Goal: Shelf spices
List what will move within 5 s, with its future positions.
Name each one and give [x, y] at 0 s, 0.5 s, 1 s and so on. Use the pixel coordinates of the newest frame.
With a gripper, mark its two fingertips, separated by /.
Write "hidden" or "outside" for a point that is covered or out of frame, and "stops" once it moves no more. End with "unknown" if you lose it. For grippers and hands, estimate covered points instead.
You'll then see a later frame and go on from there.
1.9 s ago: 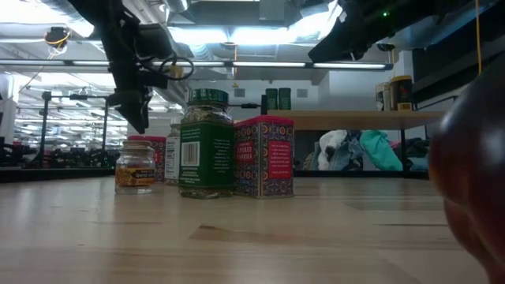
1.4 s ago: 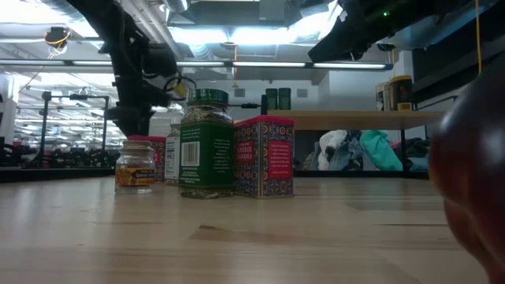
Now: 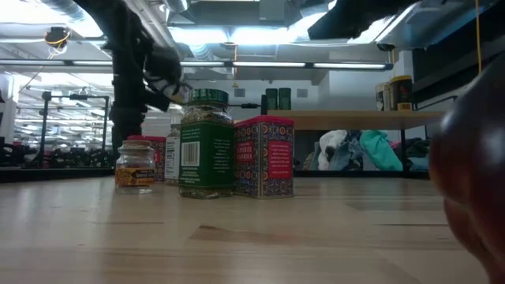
dark green spice tin: [127, 144] [148, 93] [216, 107] [284, 121] [326, 139] [329, 163] [330, 168] [330, 168] [330, 168] [330, 161] [333, 127]
robot's left gripper: [133, 146]/[132, 148] [157, 96]/[157, 97] [249, 27]/[249, 25] [324, 94]/[325, 95] [331, 147]/[330, 151] [339, 146]/[341, 150] [298, 105]/[295, 104] [208, 98]/[203, 94] [186, 103]/[182, 97] stops
robot's right gripper: [308, 30]/[310, 35] outside outside/[355, 0] [413, 59]/[408, 69] [404, 93]/[404, 100] [392, 100]/[397, 107] [352, 93]/[350, 98] [302, 116]/[301, 116] [323, 140]/[313, 144] [325, 168]/[316, 168] [326, 151]/[321, 149]

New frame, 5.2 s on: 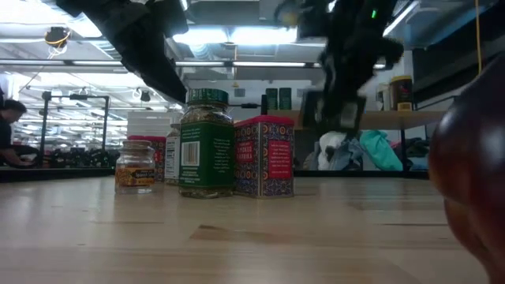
dark green spice tin: [334, 113] [337, 51] [327, 72] [312, 95] [304, 97] [304, 98] stops
robot's right gripper: [325, 112]/[321, 111] [329, 52]/[332, 52] [319, 70]/[326, 72] [308, 92]/[314, 94] [298, 100]/[307, 102] [298, 99]/[311, 100] [301, 86]/[315, 83] [306, 94]/[319, 90] [303, 103]/[316, 101] [296, 105]/[307, 104] [314, 101]/[326, 98]

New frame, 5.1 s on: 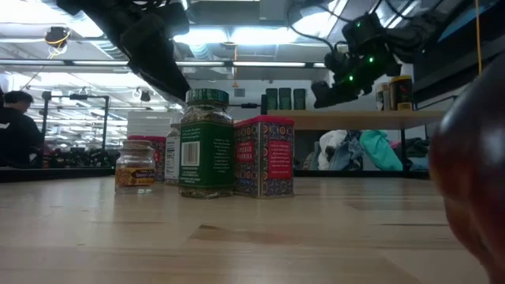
small glass saffron jar: [136, 167] [136, 167] [136, 167] [136, 167] [136, 167] [136, 167] [136, 167] [128, 167] [126, 167] [138, 167] [153, 168]
white-capped spice bottle: [179, 151] [179, 151] [179, 151] [179, 151] [179, 151] [179, 151] [171, 149] [142, 162] [123, 171] stops
robot's left gripper: [192, 100]/[192, 96] [196, 96]/[196, 92] [196, 96]/[196, 92] [195, 96]/[197, 92] [196, 95]/[197, 91] [187, 109]/[187, 107] [178, 112]/[172, 105] [155, 114]/[141, 105] [136, 146]/[117, 142] [145, 161]/[127, 158] [140, 172]/[131, 171]
robot's right gripper: [315, 106]/[328, 103] [304, 108]/[316, 108] [303, 109]/[315, 109] [312, 85]/[323, 86] [305, 43]/[304, 56] [272, 49]/[271, 65] [242, 67]/[242, 82] [244, 79]/[244, 91] [246, 83]/[245, 94] [246, 83]/[245, 94] [247, 88]/[247, 99]

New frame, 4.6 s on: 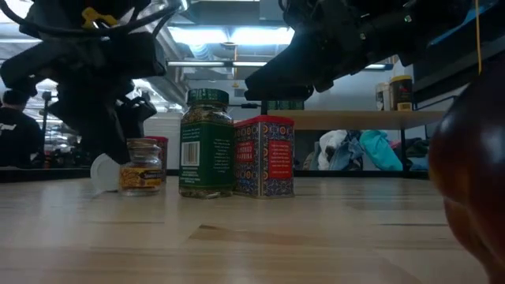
small glass saffron jar: [141, 167] [155, 168] [158, 168] [160, 168] [160, 168] [165, 168] [168, 168] [168, 168] [168, 168] [170, 168] [176, 167]
robot's left gripper: [145, 166]/[128, 164] [138, 172]/[133, 172] [144, 171]/[138, 171] [146, 172]/[136, 171] [146, 171]/[137, 170] [150, 168]/[140, 167] [166, 132]/[160, 128] [168, 139]/[162, 133] [148, 160]/[137, 151] [165, 177]/[155, 176] [183, 168]/[175, 166]
robot's right gripper: [246, 84]/[246, 96] [247, 89]/[248, 99] [247, 89]/[248, 99] [253, 100]/[252, 109] [243, 79]/[244, 90] [247, 87]/[246, 97] [238, 97]/[247, 96] [247, 116]/[254, 116] [245, 108]/[248, 111] [245, 103]/[248, 107] [243, 107]/[247, 111]

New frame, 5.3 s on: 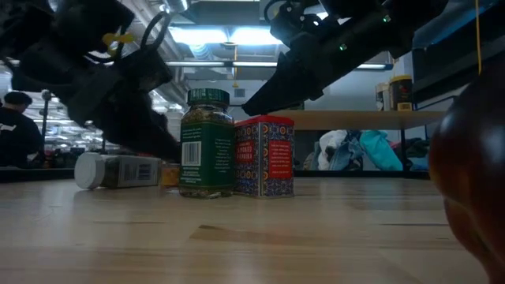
small glass saffron jar: [181, 166] [188, 136] [196, 106] [236, 59] [278, 72] [283, 94] [276, 100] stops
robot's left gripper: [193, 162]/[188, 160] [200, 157]/[198, 155] [204, 105]/[204, 98] [237, 44]/[242, 36] [289, 62]/[298, 58] [279, 89]/[288, 88] [273, 98]/[281, 97] [271, 100]/[282, 98] [270, 68]/[280, 66] [240, 65]/[247, 63] [208, 124]/[216, 124]
robot's right gripper: [244, 109]/[248, 112] [244, 109]/[249, 111] [284, 76]/[289, 76] [326, 59]/[334, 60] [353, 41]/[363, 41] [362, 37]/[371, 37] [361, 36]/[371, 37] [361, 36]/[371, 37] [361, 37]/[371, 37] [359, 35]/[368, 37] [353, 40]/[362, 42]

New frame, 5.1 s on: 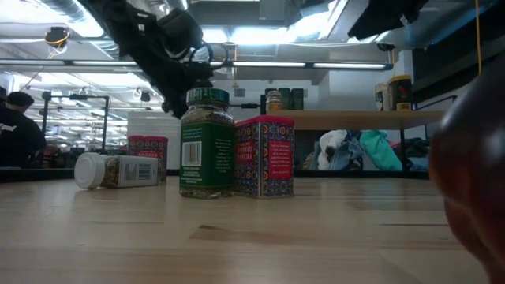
robot's left gripper: [207, 129]/[215, 129] [210, 127]/[219, 126] [199, 145]/[208, 144] [198, 148]/[208, 147] [202, 145]/[212, 143] [203, 145]/[213, 143] [201, 148]/[211, 146] [197, 151]/[206, 150] [192, 150]/[202, 151] [200, 150]/[209, 147] [210, 160]/[220, 158]
robot's right gripper: [348, 34]/[356, 38] [344, 28]/[353, 32] [345, 47]/[355, 49] [341, 52]/[351, 56] [336, 42]/[346, 46] [333, 35]/[342, 39] [316, 16]/[325, 22] [315, 13]/[324, 19] [316, 17]/[324, 22] [318, 23]/[326, 28] [318, 23]/[325, 28]

